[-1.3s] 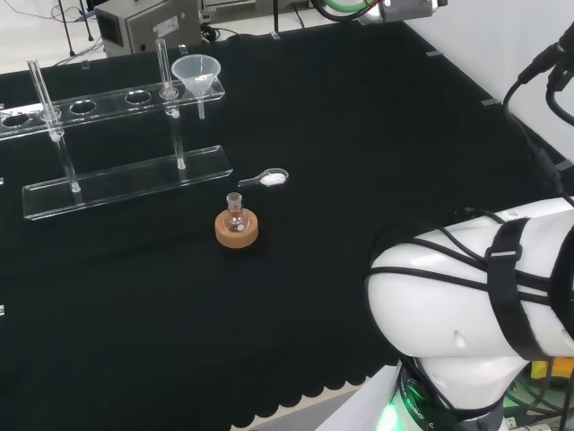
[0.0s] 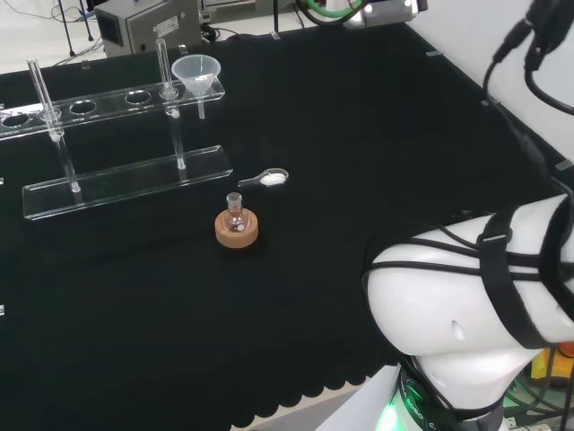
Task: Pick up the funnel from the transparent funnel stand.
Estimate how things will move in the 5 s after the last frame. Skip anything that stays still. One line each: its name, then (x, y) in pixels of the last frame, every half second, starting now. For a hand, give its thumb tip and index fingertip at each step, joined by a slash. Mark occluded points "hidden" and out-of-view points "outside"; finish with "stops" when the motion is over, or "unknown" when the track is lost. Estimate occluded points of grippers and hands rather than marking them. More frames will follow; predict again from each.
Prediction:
five-fingered robot hand: outside outside outside (190, 20)/(203, 6) (168, 42)/(173, 17) (171, 63)/(171, 30) (175, 73)/(175, 36) (180, 83)/(180, 43) (184, 90)/(184, 49) (190, 94)/(188, 55) (195, 95)/(192, 62)

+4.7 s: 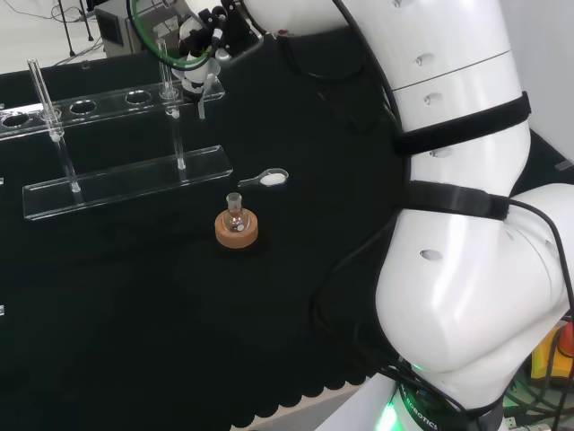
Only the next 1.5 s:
translucent plastic funnel: (197, 78) (197, 75) (196, 52) (196, 25)
five-fingered robot hand: (192, 96)/(190, 57) (195, 92)/(192, 59) (195, 70)/(191, 37) (196, 46)/(191, 12)

